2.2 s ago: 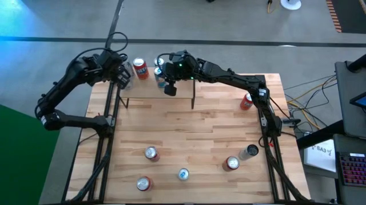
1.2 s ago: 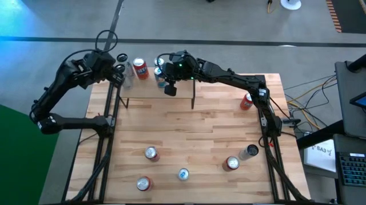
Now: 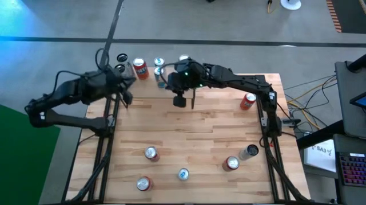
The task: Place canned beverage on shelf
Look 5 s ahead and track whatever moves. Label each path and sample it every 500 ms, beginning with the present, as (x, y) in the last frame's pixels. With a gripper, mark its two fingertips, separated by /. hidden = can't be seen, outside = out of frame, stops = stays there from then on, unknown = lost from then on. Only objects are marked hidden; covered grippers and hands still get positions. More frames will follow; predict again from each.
robot's left gripper: (136, 78)/(136, 78) (149, 96)/(149, 96) (155, 112)/(155, 112) (162, 129)/(162, 129) (165, 146)/(165, 146) (167, 148)/(167, 148) (166, 147)/(166, 147) stops
robot's right gripper: (166, 89)/(166, 89) (185, 114)/(185, 114) (206, 142)/(206, 142) (218, 164)/(218, 164) (227, 160)/(227, 160) (237, 153)/(237, 153) (233, 154)/(234, 154) (231, 158)/(236, 150) (229, 161)/(239, 151) (228, 164)/(238, 154) (226, 165)/(236, 155)

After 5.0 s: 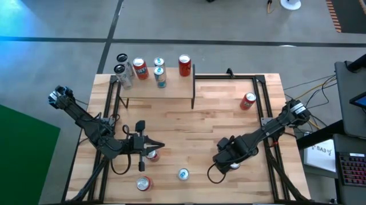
red soda can: (232, 165) (233, 163) (233, 163) hidden (195, 134) (188, 116) (182, 97) (182, 101) (182, 109) (183, 116) (181, 117)
robot's left gripper: (164, 145)/(164, 145) (164, 145)/(164, 145) (164, 145)/(164, 145) (164, 145)/(164, 145) (164, 141)/(164, 141) (158, 133)/(158, 133) (158, 126)/(158, 126) (163, 123)/(163, 123) (165, 115)/(167, 124) (171, 116)/(173, 127) (175, 115)/(177, 125)
robot's right gripper: (226, 165)/(236, 155) (227, 166)/(237, 157) (226, 165)/(233, 157) (212, 161)/(218, 152) (197, 135)/(203, 126) (184, 109)/(189, 100) (181, 98)/(186, 89) (184, 98)/(188, 88) (191, 112)/(193, 101) (185, 120)/(187, 109) (183, 123)/(185, 112)

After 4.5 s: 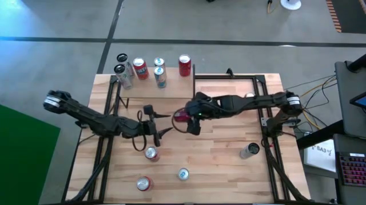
red soda can: (183, 116) (181, 117) (178, 118) (179, 119) (178, 119) (178, 120) (177, 123) (171, 131) (163, 139) (167, 141) (170, 139)
robot's left gripper: (171, 116)/(173, 127) (175, 115)/(177, 125) (177, 113)/(179, 123) (177, 113)/(180, 125) (177, 112)/(181, 128) (178, 112)/(181, 123) (179, 114)/(182, 125) (174, 123)/(173, 137) (164, 132)/(159, 146) (170, 134)/(165, 148) (173, 131)/(169, 146)
robot's right gripper: (185, 120)/(187, 109) (183, 123)/(185, 112) (181, 123)/(183, 112) (181, 123)/(183, 112) (180, 123)/(182, 112) (179, 123)/(182, 112) (180, 124)/(183, 110) (189, 122)/(190, 105) (187, 138)/(183, 120) (176, 146)/(170, 128) (169, 149)/(163, 133)

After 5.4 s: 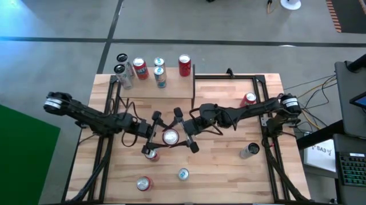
red soda can: (170, 137) (171, 112) (170, 91) (174, 81) (174, 83) stops
robot's left gripper: (173, 130)/(169, 145) (165, 113)/(165, 130) (147, 95)/(152, 110) (135, 87)/(142, 102) stops
robot's right gripper: (168, 146)/(163, 133) (166, 124)/(164, 110) (165, 93)/(168, 83) (167, 81)/(174, 73) (167, 81)/(175, 75) (167, 82)/(175, 76) (166, 83)/(176, 75) stops

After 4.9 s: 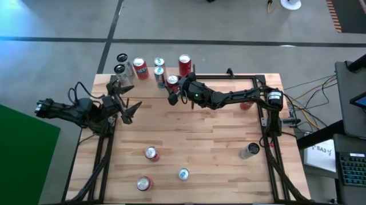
robot's right gripper: (165, 85)/(173, 76) (165, 84)/(174, 74) (163, 82)/(172, 72) (164, 77)/(174, 66) (175, 81)/(181, 70) (184, 85)/(184, 84) (182, 86)/(182, 86) (180, 87)/(180, 87) stops

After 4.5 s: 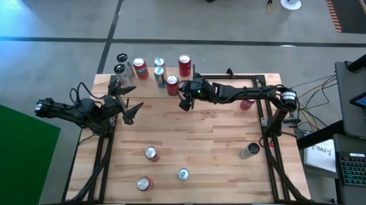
robot's left gripper: (136, 87)/(144, 102) (136, 87)/(143, 102) (136, 87)/(143, 102) (137, 88)/(144, 102) (140, 89)/(147, 104) (143, 91)/(150, 106) (146, 93)/(152, 109) (146, 93)/(152, 108) (145, 91)/(151, 106) stops
robot's right gripper: (179, 89)/(179, 89) (179, 89)/(179, 89) (180, 89)/(180, 89) (185, 80)/(185, 80) (190, 80)/(190, 80) (197, 91)/(197, 91) (202, 100)/(202, 100) (209, 110)/(209, 110) (228, 113)/(228, 113) (245, 95)/(245, 95) (250, 90)/(250, 90)

